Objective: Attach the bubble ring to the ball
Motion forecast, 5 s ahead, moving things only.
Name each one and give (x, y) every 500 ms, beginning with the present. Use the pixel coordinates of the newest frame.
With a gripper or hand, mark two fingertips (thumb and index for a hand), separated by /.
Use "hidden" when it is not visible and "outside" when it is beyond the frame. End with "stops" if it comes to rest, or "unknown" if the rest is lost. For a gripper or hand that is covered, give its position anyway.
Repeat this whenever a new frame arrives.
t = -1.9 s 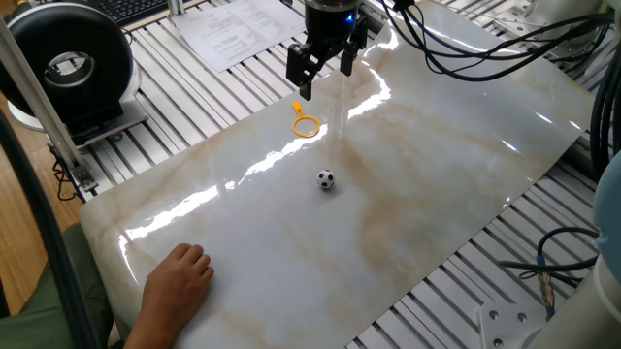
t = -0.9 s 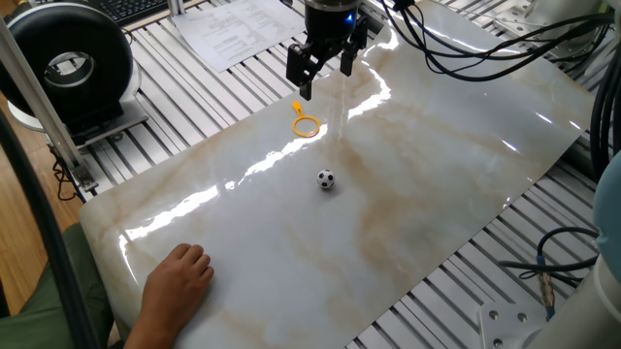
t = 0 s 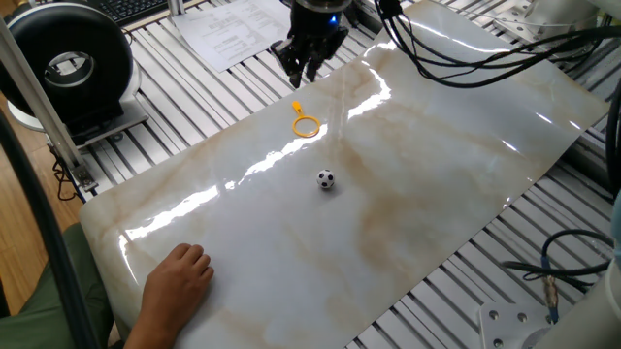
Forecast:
gripper: (299, 82)/(300, 82) (299, 82)/(300, 82) (302, 91)/(302, 91) (305, 90)/(306, 90) (302, 82)/(302, 82) (314, 85)/(315, 85) (317, 81)/(318, 81) (308, 86)/(308, 86) (295, 101)/(296, 101) (298, 112)/(300, 111) (301, 115)/(301, 114)

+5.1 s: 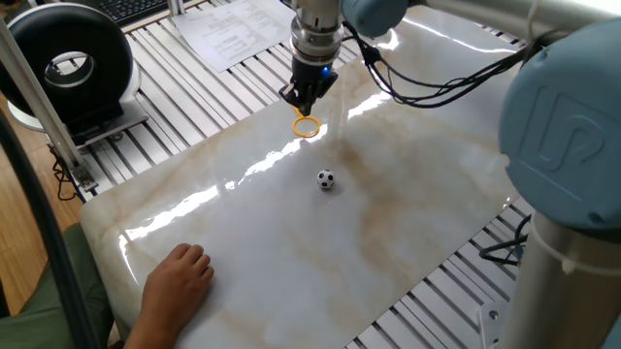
human hand: (168, 262)/(187, 244) (168, 262)/(187, 244) (168, 262)/(187, 244) (168, 262)/(187, 244) (168, 262)/(187, 244) (192, 224)/(212, 204) (252, 151)/(278, 126) (266, 127)/(291, 102) (278, 144)/(305, 129) (271, 152)/(290, 142) (206, 185)/(220, 172)
gripper: (301, 114)/(301, 114) (303, 111)/(312, 107) (300, 109)/(311, 104) (296, 108)/(308, 103) (289, 112)/(302, 108) (288, 115)/(300, 111) (295, 113)/(297, 112) (299, 111)/(299, 111) (306, 107)/(307, 107) (308, 108)/(308, 108) (311, 109)/(311, 108)

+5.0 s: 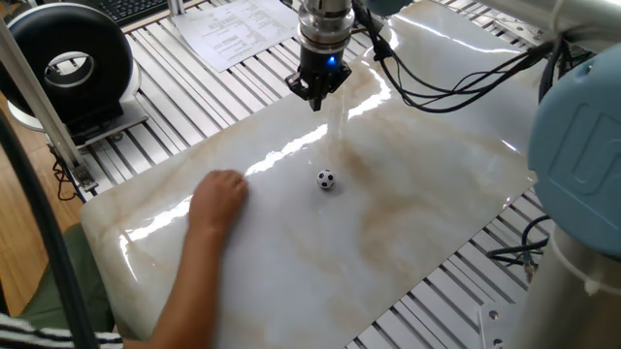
yellow bubble ring: hidden hidden (312, 75) (301, 66) (301, 77) (309, 101) (323, 110) stops
human hand: (206, 185)/(220, 172) (184, 190)/(196, 174) (199, 154)/(213, 137) (252, 99)/(271, 84) (271, 90)/(294, 77) (268, 113)/(293, 101) (230, 156)/(255, 140) (175, 242)/(194, 231) stops
gripper: (311, 109)/(312, 108) (314, 107)/(316, 106) (316, 100)/(324, 96) (317, 93)/(325, 89) (316, 94)/(325, 90) (314, 96)/(322, 92) (313, 97)/(323, 92) (307, 96)/(318, 90) (316, 96)/(320, 94) (314, 96)/(327, 89) (308, 93)/(323, 86)

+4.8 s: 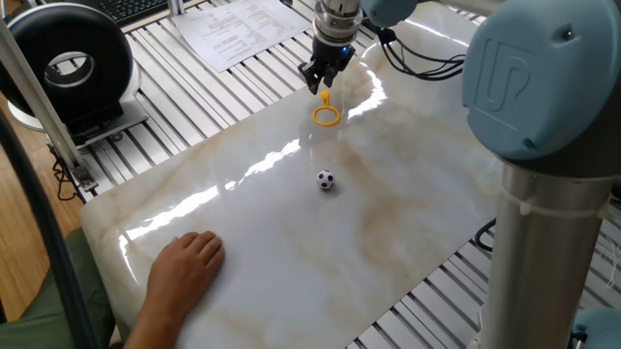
yellow bubble ring: (326, 111) (326, 111) (326, 111) (326, 111) (326, 111) (334, 110) (342, 107) (337, 107) (329, 121) (324, 139) (323, 152)
gripper: (309, 94)/(324, 87) (308, 92)/(322, 86) (310, 94)/(323, 88) (313, 97)/(327, 90) (314, 101)/(327, 95) (319, 102)/(327, 99) (326, 98)/(326, 98) (319, 97)/(319, 97) (311, 106)/(311, 106) (307, 126)/(308, 126) (305, 141)/(306, 141)

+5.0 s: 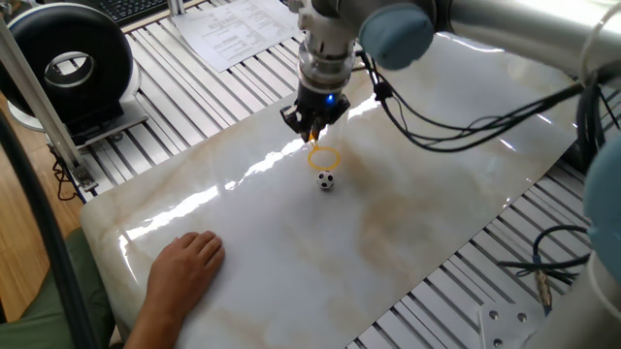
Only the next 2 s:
yellow bubble ring: (323, 152) (319, 164) (319, 174) (320, 179) (320, 179)
gripper: (306, 139)/(306, 139) (302, 150)/(303, 150) (295, 161)/(310, 155) (297, 156)/(309, 151) (313, 126)/(314, 125)

